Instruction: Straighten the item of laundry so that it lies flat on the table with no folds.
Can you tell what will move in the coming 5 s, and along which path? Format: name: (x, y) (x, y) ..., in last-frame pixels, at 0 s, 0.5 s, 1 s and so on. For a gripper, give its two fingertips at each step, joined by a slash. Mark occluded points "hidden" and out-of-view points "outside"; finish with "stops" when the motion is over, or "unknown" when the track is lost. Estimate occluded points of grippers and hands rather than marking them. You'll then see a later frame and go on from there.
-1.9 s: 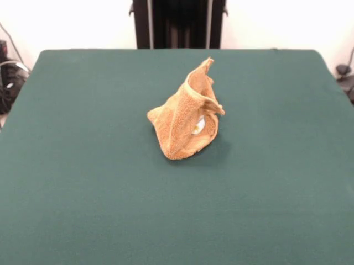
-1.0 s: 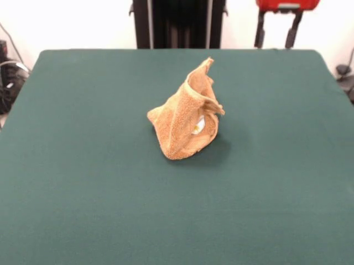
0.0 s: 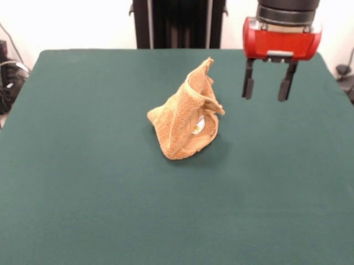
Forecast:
orange towel: (187, 116) (187, 116) (187, 116) (187, 116) (187, 116) (183, 114) (174, 111) (169, 109) stops
gripper: (286, 96)/(259, 94) (276, 108)/(250, 106) (263, 128)/(239, 125) (247, 134)/(224, 131) (245, 134)/(222, 131) (226, 114)/(203, 110) (191, 98)/(170, 93) (143, 120)/(124, 114) (140, 131)/(121, 126) (139, 132)/(120, 126) (148, 114)/(128, 109)

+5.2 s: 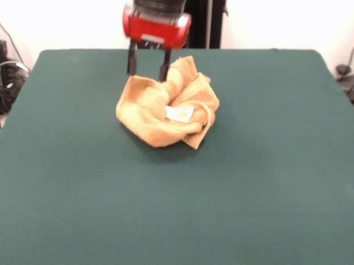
orange towel: (169, 107) (169, 109) (169, 109) (169, 109) (169, 109) (168, 109) (162, 110) (149, 108) (141, 106) (134, 101) (112, 89)
gripper: (163, 80)/(140, 75) (186, 59)/(161, 54) (192, 70)/(168, 66) (195, 97)/(172, 92) (199, 110)/(178, 105) (194, 115)/(174, 110) (197, 122)/(177, 118) (169, 127)/(150, 123) (158, 126)/(140, 121) (154, 121)/(136, 117) (130, 103)/(113, 100)

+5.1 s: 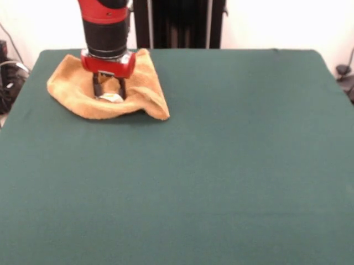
orange towel: (108, 86) (108, 86) (107, 87) (107, 87) (107, 87) (107, 88) (108, 92) (108, 100) (107, 112) (107, 129) (106, 145)
gripper: (124, 101)/(107, 97) (122, 101)/(105, 98) (126, 104)/(108, 101) (126, 105)/(108, 102) (126, 106)/(108, 102) (125, 106)/(107, 102) (127, 111)/(109, 108) (129, 125)/(110, 122) (127, 137)/(107, 134) (124, 158)/(103, 154) (119, 178)/(96, 174)

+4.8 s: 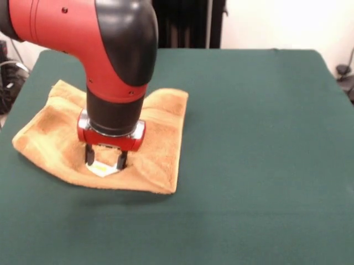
orange towel: (107, 139) (106, 150) stops
gripper: (121, 171)/(98, 166) (117, 186)/(94, 181) (116, 191)/(92, 186) (114, 186)/(89, 181) (124, 158)/(95, 152) (182, 126)/(151, 120) (193, 135)/(162, 130) (160, 149)/(133, 143) (127, 161)/(104, 154) (128, 173)/(107, 166) (133, 177)/(113, 170)

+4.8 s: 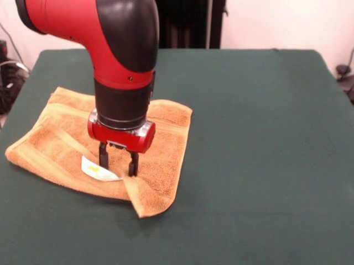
gripper: (133, 177)/(112, 170) (133, 176)/(113, 170) (134, 176)/(114, 170) (137, 176)/(116, 169) (140, 171)/(118, 165) (154, 151)/(132, 145) (156, 144)/(136, 138) (146, 142)/(128, 136) (142, 144)/(124, 138) (141, 144)/(123, 138) (132, 143)/(114, 136)

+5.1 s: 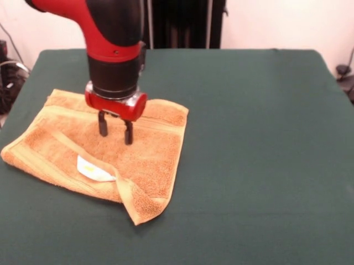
orange towel: (101, 151) (101, 151) (101, 151) (102, 150) (102, 150) (102, 151) (102, 151) (101, 152) (98, 153) (93, 157) (92, 158)
gripper: (128, 143)/(110, 136) (104, 147)/(86, 140) (99, 151)/(80, 144) (100, 158)/(82, 150) (103, 162)/(85, 154) (105, 161)/(87, 154) (124, 160)/(104, 153) (125, 163)/(105, 156) (118, 167)/(99, 160) (108, 172)/(89, 165) (107, 172)/(89, 165)

